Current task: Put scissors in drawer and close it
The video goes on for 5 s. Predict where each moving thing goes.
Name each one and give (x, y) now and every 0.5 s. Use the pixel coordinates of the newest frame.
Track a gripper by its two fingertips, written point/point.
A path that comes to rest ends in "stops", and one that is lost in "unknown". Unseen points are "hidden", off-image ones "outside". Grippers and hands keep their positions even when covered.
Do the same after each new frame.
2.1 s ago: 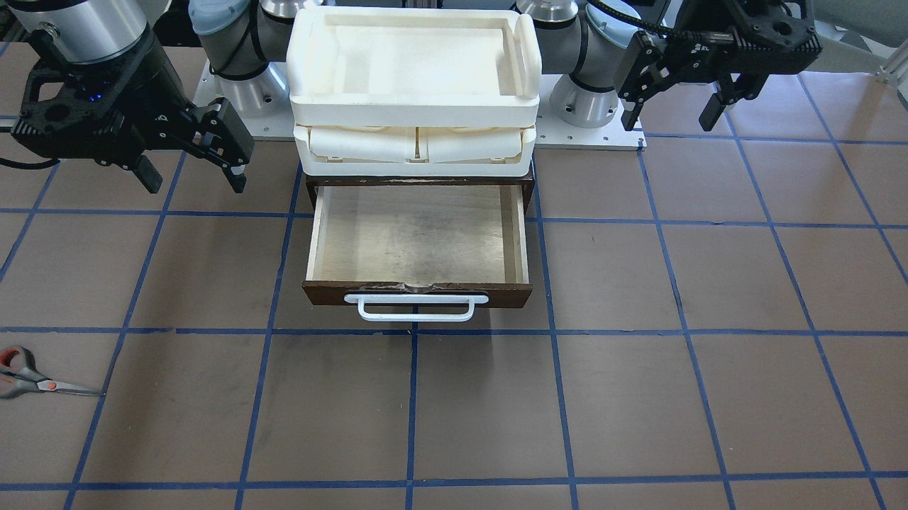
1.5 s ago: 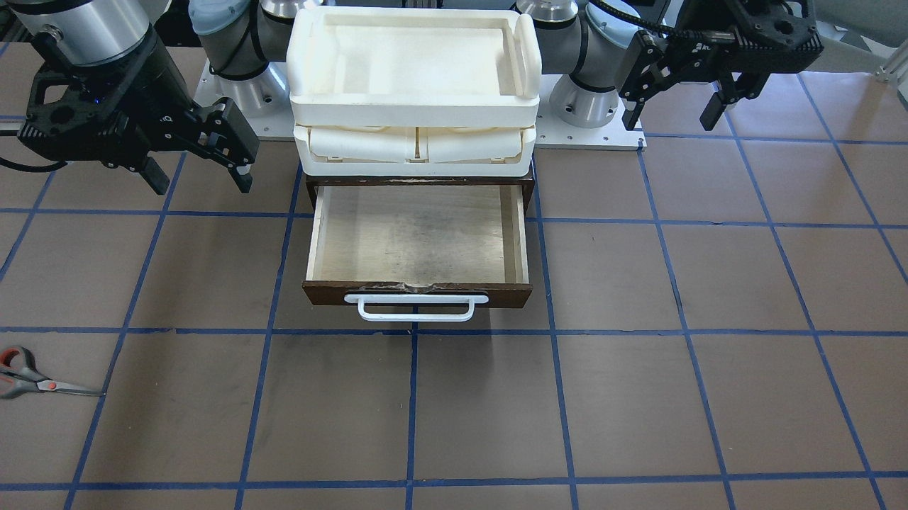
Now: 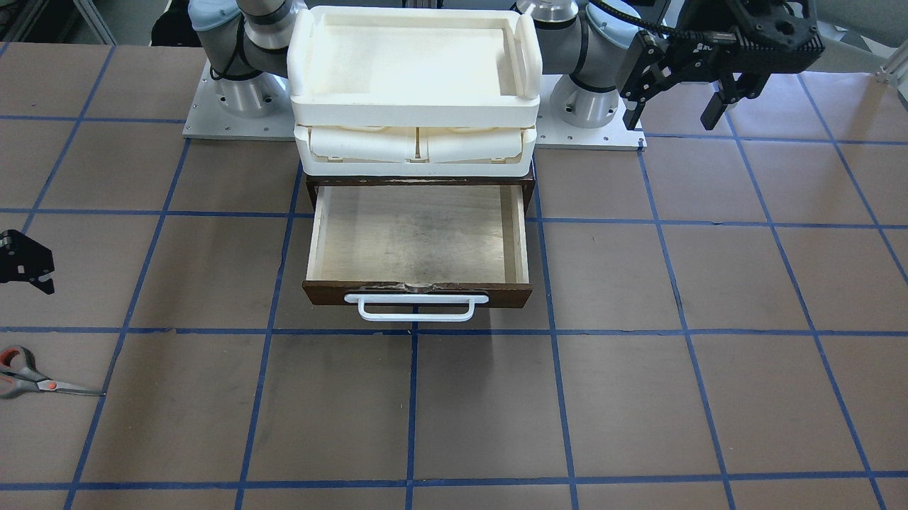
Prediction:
orange-and-grey scissors: (40, 380) (40, 380) (40, 380) (40, 380) (40, 380) (40, 380) (40, 380) (29, 380) (17, 381) (20, 376) (110, 341)
robot's right gripper: (72, 278)/(3, 304) (46, 312)/outside (55, 316)/(16, 366) (69, 321)/(39, 373) (75, 328)/(51, 377) (77, 331)/(55, 376) (81, 332)/(61, 373) (78, 342)/(67, 363) (73, 343)/(63, 361) (45, 339)/(33, 358) (86, 312)/(70, 332)

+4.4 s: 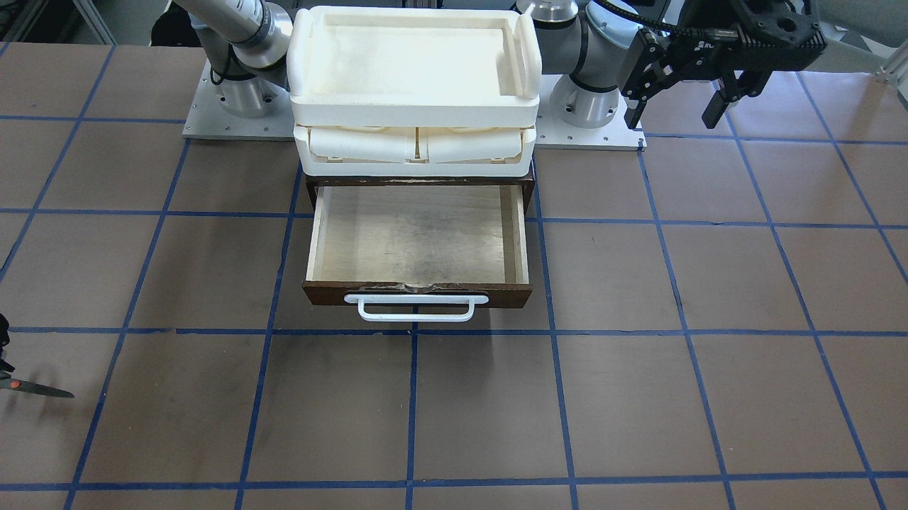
orange-and-grey scissors: (7, 381) (97, 346) (187, 311) (277, 276) (348, 257) (417, 238) (412, 241) (407, 244) (402, 246) (405, 246) (409, 246)
robot's right gripper: (48, 341)/(36, 360) (75, 318)/(60, 338) (179, 277)/(162, 296) (287, 249)/(270, 268) (372, 224)/(361, 244) (421, 210)/(416, 230) (420, 212)/(420, 231) (413, 216)/(412, 235) (407, 216)/(406, 235) (411, 215)/(410, 234) (414, 214)/(413, 233)

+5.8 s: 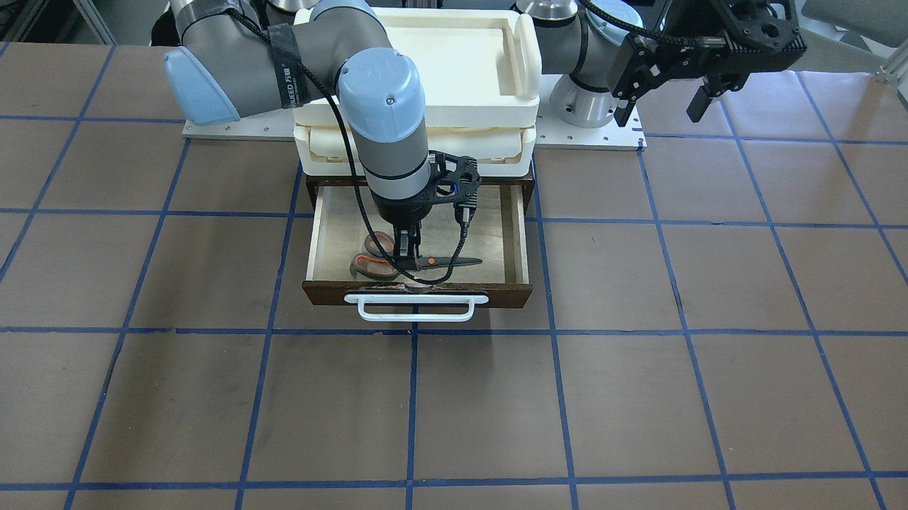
orange-and-grey scissors: (413, 258) (413, 258) (413, 258) (413, 258) (413, 258) (413, 258) (413, 258) (413, 258) (413, 258) (413, 255) (415, 237)
wooden drawer with white handle: (417, 246) (417, 246) (417, 246) (417, 246) (417, 246) (417, 246) (417, 246) (417, 246) (417, 246) (419, 243) (420, 226)
robot's left gripper: (697, 103)/(626, 111) (676, 126)/(609, 137) (618, 187)/(552, 196) (541, 265)/(474, 272) (490, 334)/(426, 341) (474, 367)/(413, 368) (469, 373)/(412, 371) (469, 338)/(416, 343) (457, 320)/(406, 327) (455, 295)/(404, 301) (454, 276)/(402, 282)
robot's right gripper: (420, 202)/(418, 237) (420, 207)/(413, 251) (329, 215)/(297, 262) (240, 206)/(175, 235) (225, 201)/(148, 203) (229, 206)/(155, 197) (231, 203)/(158, 194) stops

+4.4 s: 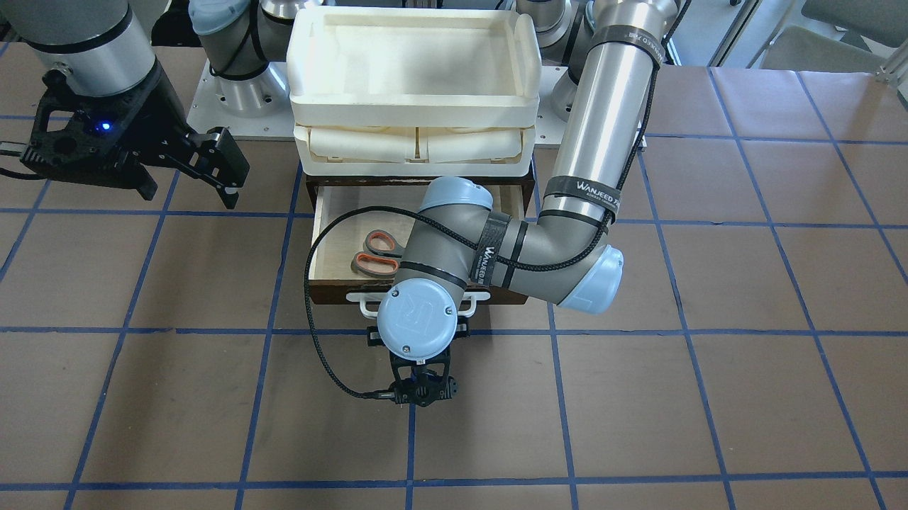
orange-and-grey scissors: (413, 258) (415, 239) hidden hidden hidden hidden hidden hidden hidden hidden hidden
wooden drawer with white handle: (418, 245) (420, 229) (420, 214) (420, 201) (420, 190) stops
robot's left gripper: (454, 301)/(403, 307) (455, 280)/(402, 286) (450, 245)/(397, 249) (445, 215)/(391, 219) (452, 193)/(399, 200) (450, 209)/(397, 215) (458, 236)/(399, 241) (482, 198)/(414, 200) (531, 146)/(463, 148) (592, 154)/(520, 154) (635, 160)/(560, 159)

